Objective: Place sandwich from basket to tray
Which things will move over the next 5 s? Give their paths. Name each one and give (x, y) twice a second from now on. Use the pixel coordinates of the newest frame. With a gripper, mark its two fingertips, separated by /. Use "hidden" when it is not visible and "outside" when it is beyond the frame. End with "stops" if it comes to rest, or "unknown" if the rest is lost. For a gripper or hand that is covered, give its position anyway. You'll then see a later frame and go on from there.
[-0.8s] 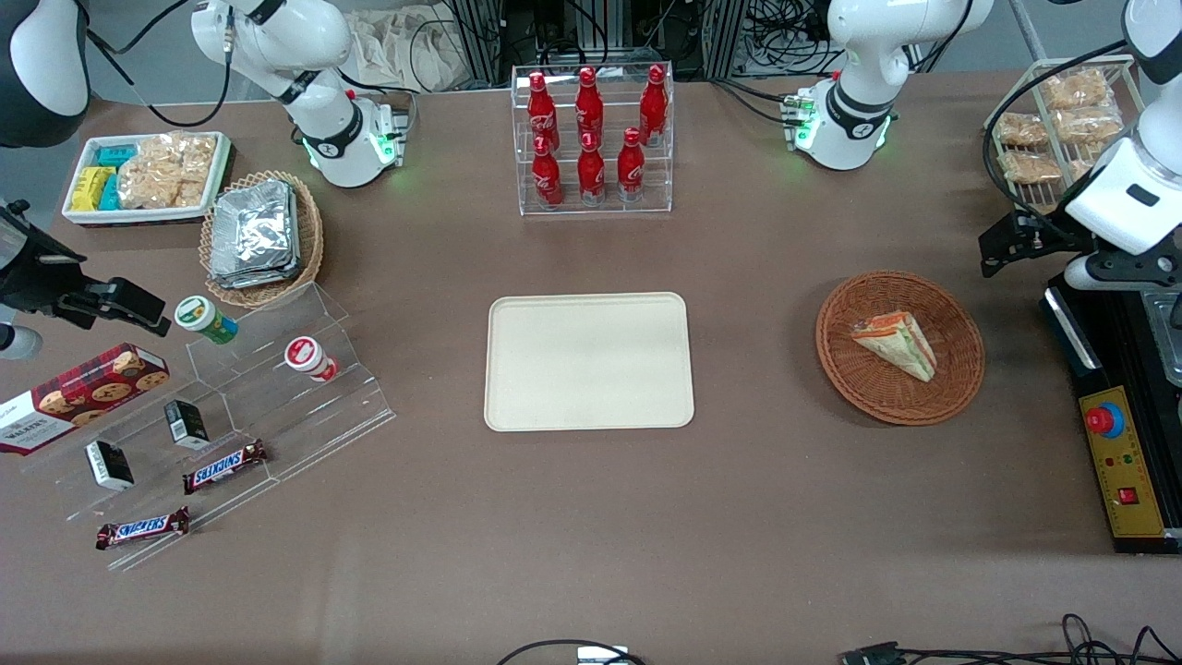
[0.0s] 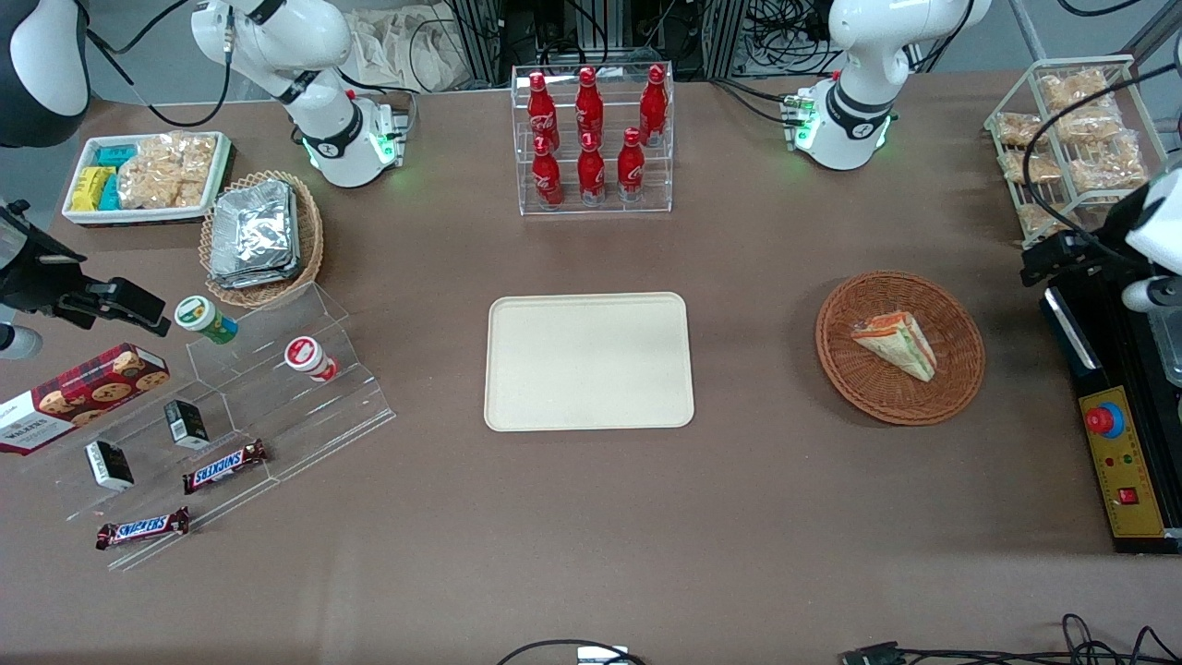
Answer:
triangular wrapped sandwich: (898, 344) (898, 344) (898, 344) (898, 344) (898, 344) (898, 344) (898, 344) (905, 345) (912, 346) (905, 354) (844, 364)
gripper: (1027, 281)/(1101, 274) (1013, 314)/(1073, 295) (964, 332)/(1007, 301) (929, 338)/(964, 302) (903, 344)/(935, 309) (891, 348)/(920, 314) (882, 350)/(910, 318) (888, 343)/(900, 330) (905, 339)/(914, 332) (911, 343)/(922, 338) (835, 346)/(847, 343)

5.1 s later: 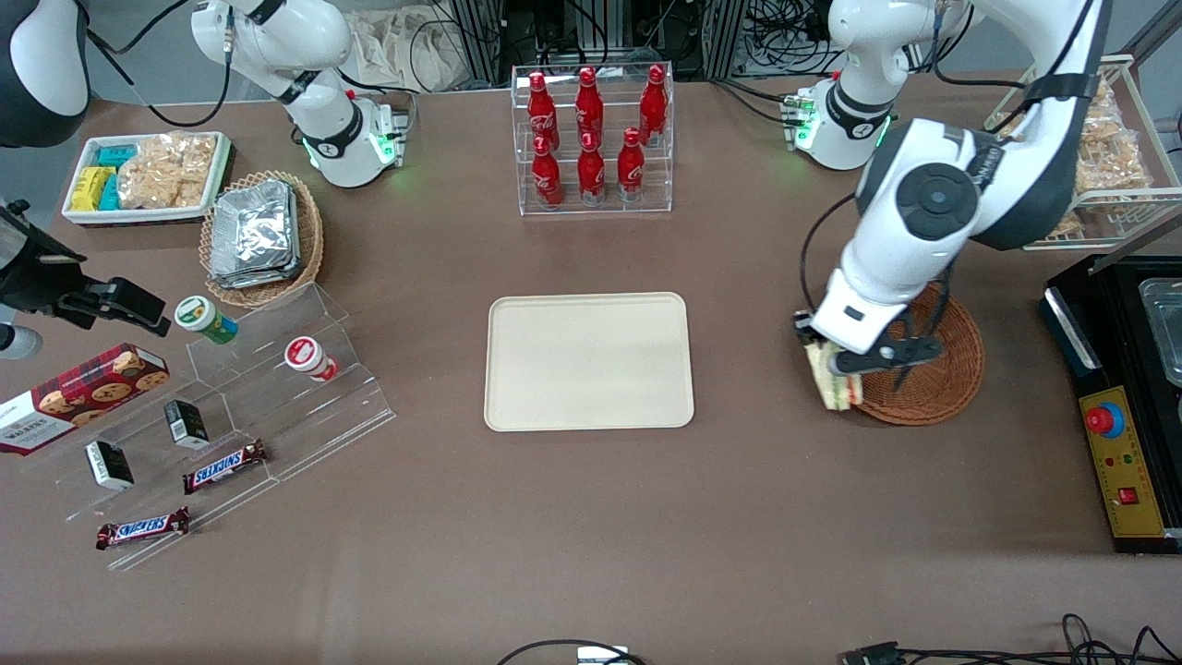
triangular wrapped sandwich: (831, 366) (741, 354) (707, 348) (676, 343) (646, 338) (643, 337) (643, 336) hidden (643, 336) stops
gripper: (820, 344)/(833, 342) (730, 326)/(743, 326) (675, 320)/(687, 321) (649, 329)/(660, 330) (643, 327)/(653, 329) (641, 325)/(649, 326) (626, 324)/(664, 327) (629, 353)/(680, 352) (692, 395)/(748, 382) (788, 405)/(846, 382) (856, 376)/(920, 360)

